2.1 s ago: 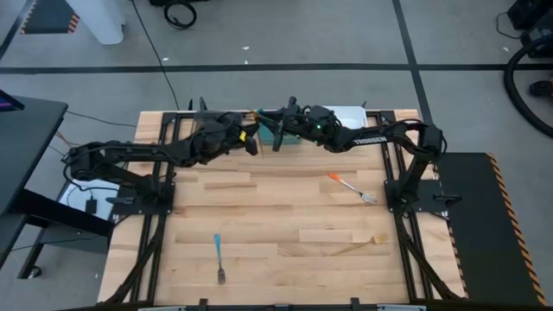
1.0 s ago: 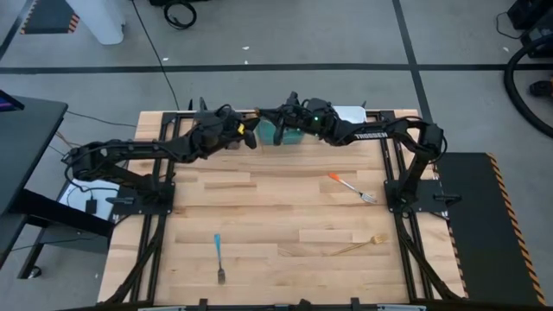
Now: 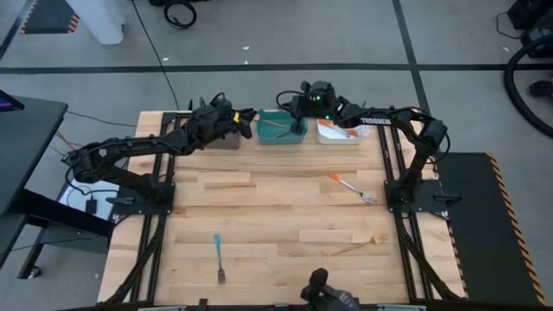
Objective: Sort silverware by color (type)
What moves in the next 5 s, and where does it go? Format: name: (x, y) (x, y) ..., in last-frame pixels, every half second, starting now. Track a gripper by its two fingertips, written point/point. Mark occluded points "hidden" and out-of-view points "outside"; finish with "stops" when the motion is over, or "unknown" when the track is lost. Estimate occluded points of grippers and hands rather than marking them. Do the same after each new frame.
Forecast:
robot's left gripper: (254, 109)/(257, 111) (252, 125)/(255, 127) (237, 189)/(239, 192) (224, 226)/(227, 228) (217, 238)/(221, 239) (217, 251)/(222, 252) (215, 258)/(219, 259) (219, 263)/(224, 264) (226, 250)/(230, 253) (235, 242)/(234, 248) (235, 245)/(231, 249)
robot's right gripper: (281, 108)/(282, 106) (288, 99)/(290, 96) (301, 79)/(303, 75) (317, 73)/(321, 70) (317, 96)/(321, 92) (320, 106)/(325, 103) (322, 111)/(327, 107) (323, 111)/(328, 108) stops

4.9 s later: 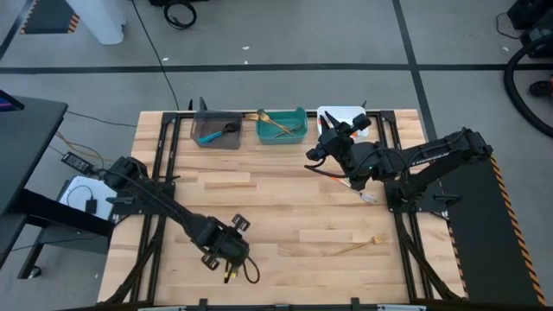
blue-handled fork: hidden (230, 252) (230, 252) (230, 252) hidden hidden (219, 135) stops
robot's left gripper: (237, 242)/(233, 247) (233, 252)/(229, 256) (238, 254)/(233, 257) (234, 255)/(229, 258) (234, 251)/(234, 251) (240, 199)/(240, 199) (232, 129)/(232, 129) (224, 121)/(224, 121) (222, 124)/(224, 128) (242, 115)/(245, 119) (263, 107)/(264, 112)
robot's right gripper: (322, 115)/(326, 112) (322, 115)/(326, 112) (322, 116)/(326, 112) (322, 116)/(326, 113) (322, 116)/(326, 113) (340, 107)/(345, 104) (344, 94)/(349, 91) (351, 74)/(356, 71) (361, 66)/(365, 63) (367, 77)/(371, 75) (327, 119)/(330, 115)

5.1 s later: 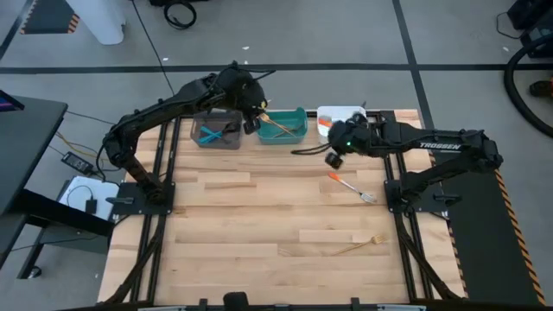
orange-handled fork: (353, 187) (353, 187) (353, 187) (353, 187) (354, 187) (354, 186) (353, 186) hidden (336, 114) (334, 120) (334, 122)
robot's left gripper: (263, 105)/(265, 111) (261, 105)/(263, 111) (261, 106)/(263, 112) (261, 106)/(263, 112) (261, 106)/(263, 112) (261, 106)/(263, 111) (261, 106)/(263, 111) (261, 106)/(263, 111) (261, 106)/(263, 111) (261, 107)/(263, 113) (276, 134)/(277, 140)
robot's right gripper: (329, 138)/(331, 134) (350, 179)/(352, 176) (353, 189)/(356, 186) (352, 190)/(354, 187) (353, 189)/(355, 187) (353, 186)/(356, 184) (347, 184)/(348, 183) (336, 110)/(337, 110) (340, 115)/(342, 112) (345, 108)/(348, 104) (337, 95)/(342, 92)

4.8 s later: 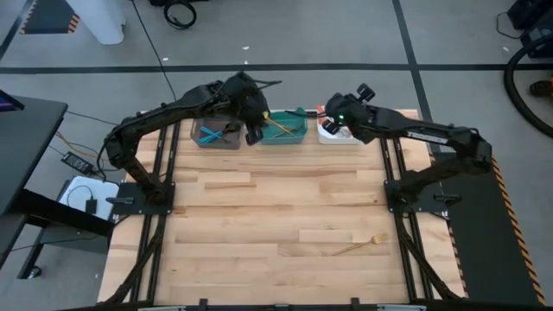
gold fork: (361, 244) (361, 244) (361, 244) (361, 244) (361, 244) (361, 244) (361, 244) hidden (320, 186) (316, 182) (312, 179)
robot's left gripper: (266, 120)/(268, 126) (294, 160)/(295, 166) (322, 198)/(321, 204) (308, 195)/(308, 201) (285, 189)/(285, 196) (283, 190)/(283, 197) (282, 190)/(282, 197) (278, 190)/(278, 197) (278, 181)/(278, 188) (312, 170)/(313, 177) (315, 168)/(316, 175)
robot's right gripper: (339, 101)/(342, 97) (335, 100)/(340, 97) (339, 110)/(344, 107) (362, 177)/(364, 173) (361, 230)/(361, 226) (360, 249)/(359, 244) (360, 249)/(360, 244) (355, 245)/(355, 243) (327, 224)/(327, 223) (316, 175)/(317, 174) (308, 179)/(309, 178)

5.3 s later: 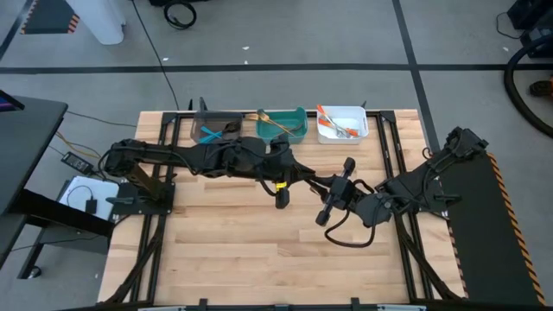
gold fork: (310, 179) (298, 156) (286, 133) (282, 125) stops
robot's left gripper: (314, 172)/(314, 174) (303, 147)/(303, 148) (282, 99)/(283, 100) (282, 107)/(282, 108) (278, 105)/(278, 107) (278, 109)/(278, 110) (274, 118)/(275, 121) (276, 109)/(277, 113) (251, 82)/(253, 86) (191, 73)/(195, 76) (178, 119)/(180, 122)
robot's right gripper: (307, 178)/(307, 176) (308, 168)/(313, 161) (315, 131)/(321, 126) (323, 106)/(330, 102) (326, 97)/(333, 92) (326, 98)/(332, 93) (325, 98)/(332, 93) (326, 99)/(332, 94) (336, 118)/(342, 114) (341, 126)/(346, 123) (329, 149)/(331, 145)

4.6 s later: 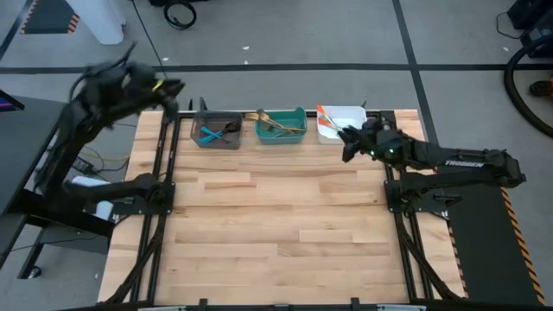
robot's left gripper: (182, 79)/(186, 82) (179, 125)/(182, 128) (199, 146)/(201, 149) (208, 149)/(210, 152) (208, 149)/(210, 151) (212, 157)/(213, 160) (216, 182)/(215, 186) stops
robot's right gripper: (339, 131)/(343, 128) (329, 154)/(330, 149) (328, 162)/(330, 157) (329, 163)/(331, 159) (329, 165)/(331, 160) (337, 156)/(338, 152) (355, 146)/(355, 142) (366, 143)/(366, 138) stops

